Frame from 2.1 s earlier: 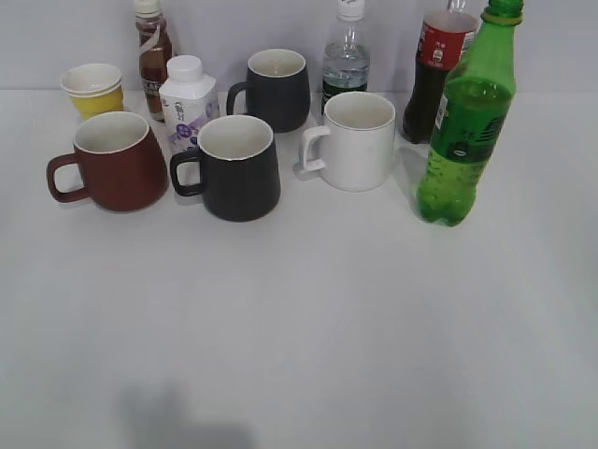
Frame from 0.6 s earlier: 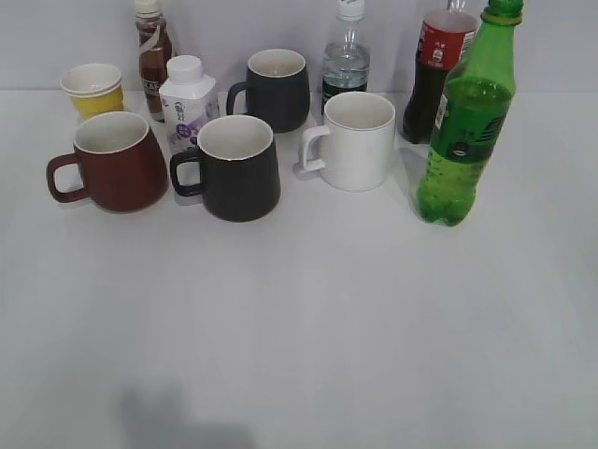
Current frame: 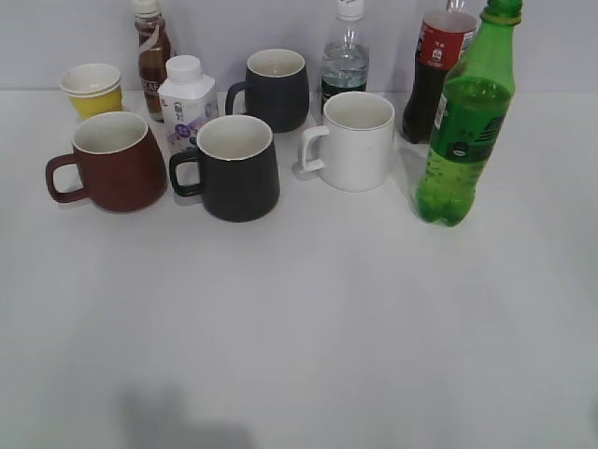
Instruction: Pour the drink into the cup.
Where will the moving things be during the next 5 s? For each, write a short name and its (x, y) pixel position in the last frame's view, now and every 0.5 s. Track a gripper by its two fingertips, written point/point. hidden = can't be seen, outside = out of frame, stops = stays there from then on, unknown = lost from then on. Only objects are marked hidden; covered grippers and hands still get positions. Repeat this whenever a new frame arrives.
dark red mug: (112, 162) (112, 162) (112, 162) (112, 162) (112, 162) (112, 162) (112, 162) (112, 162) (112, 162) (112, 162) (99, 162)
robot's left gripper: outside outside outside outside/(8, 196) (22, 232)/(53, 234) (14, 201)/(47, 203) (19, 187)/(52, 187) (35, 195)/(66, 196) (51, 172)/(80, 172) (69, 157)/(78, 157) (53, 170)/(61, 170)
robot's right gripper: outside outside outside (596, 130)/outside (504, 188)/(553, 179) (514, 160)/(564, 158) (520, 144)/(570, 143) (520, 144)/(570, 142) (514, 154)/(563, 152) (512, 154)/(562, 152) (492, 159)/(546, 150)

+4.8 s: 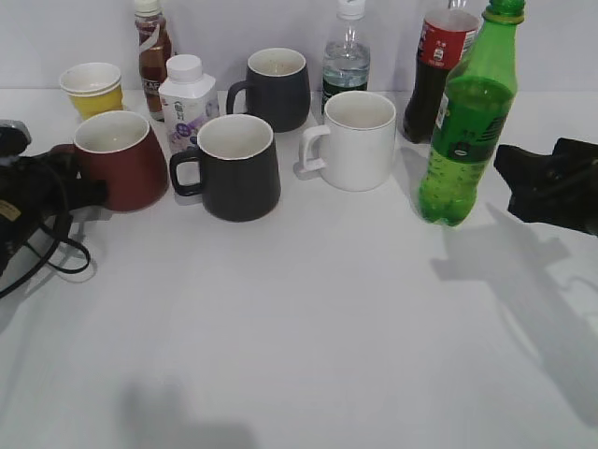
dark red mug: (112, 162) (85, 161) (74, 167) (96, 185) (119, 204) (146, 216) (186, 213) (227, 209) (260, 209) (270, 217) (280, 225)
green soda bottle: (468, 117) (469, 116) (470, 115) (470, 113) (471, 110) (465, 101) (443, 73) (420, 45) (401, 31) (392, 59) (382, 87)
robot's left gripper: (69, 156)/(77, 156) (26, 180)/(34, 180) (23, 136)/(32, 138) (50, 150)/(58, 152) (70, 160)/(77, 163) (134, 181)/(140, 186) (181, 171)/(187, 176) (186, 161)/(192, 165) (239, 162)/(244, 167) (259, 185)/(264, 191) (256, 180)/(261, 185)
robot's right gripper: (504, 156)/(553, 151) (470, 169)/(528, 157) (435, 176)/(486, 166) (424, 135)/(471, 126) (421, 135)/(456, 128) (429, 125)/(465, 116) (419, 78)/(456, 59) (385, 29)/outside (363, 75)/(386, 33) (376, 97)/(387, 51) (381, 100)/(385, 54)

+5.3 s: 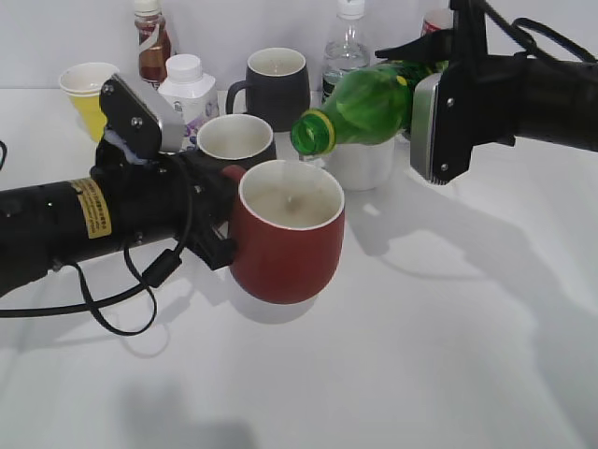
dark red mug: (285, 230) (288, 239) (289, 244) (290, 250) (290, 250) (290, 250) (290, 250) (284, 218) (204, 149) (92, 100) (61, 114)
green soda bottle: (377, 103) (377, 110) (378, 110) (378, 109) (378, 109) (379, 108) (376, 103) (384, 67) (415, 24) (460, 14) (485, 38)
robot's left gripper: (256, 180)/(261, 185) (261, 184)/(266, 190) (265, 190)/(270, 196) (265, 190)/(270, 196) (265, 190)/(270, 196) (265, 191)/(270, 196) (265, 191)/(270, 197) (261, 167)/(266, 172) (175, 101)/(181, 105) (31, 72)/(39, 74) (10, 114)/(17, 114)
robot's right gripper: (382, 101)/(383, 56) (383, 101)/(380, 57) (381, 98)/(378, 54) (381, 97)/(377, 54) (381, 96)/(378, 53) (382, 97)/(379, 53) (383, 96)/(379, 53) (374, 99)/(387, 54) (375, 41)/(406, 15) outside (462, 36)/(500, 36)

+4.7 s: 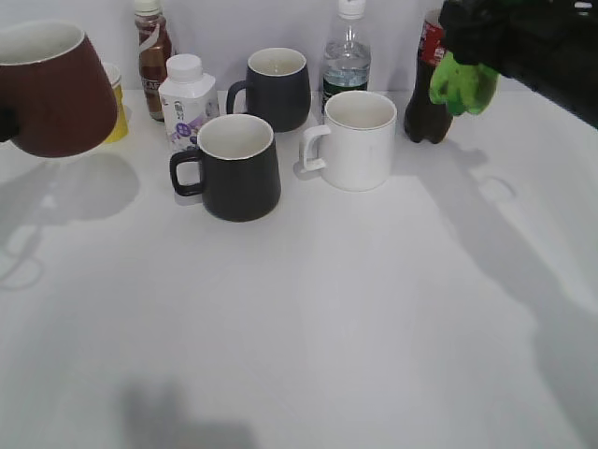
dark red mug: (50, 89) (70, 132) (82, 144) (94, 155) stops
green soda bottle: (480, 17) (489, 54) (487, 72) (486, 89) (479, 96) (476, 103) (477, 107) stops
robot's left gripper: outside/(3, 76) (25, 124)/(33, 124) (53, 143)/(60, 144) (53, 147)/(65, 148) (30, 155)/(53, 157) (14, 168)/(38, 170) outside/(17, 163) outside outside outside outside
robot's right gripper: (450, 12)/(488, 14) (454, 62)/(491, 61) (462, 74)/(499, 74) (451, 107)/(487, 106) (434, 113)/(468, 109) (436, 127)/(477, 123) (433, 153)/(485, 147) (462, 230)/(514, 224) (549, 281)/outside outside outside

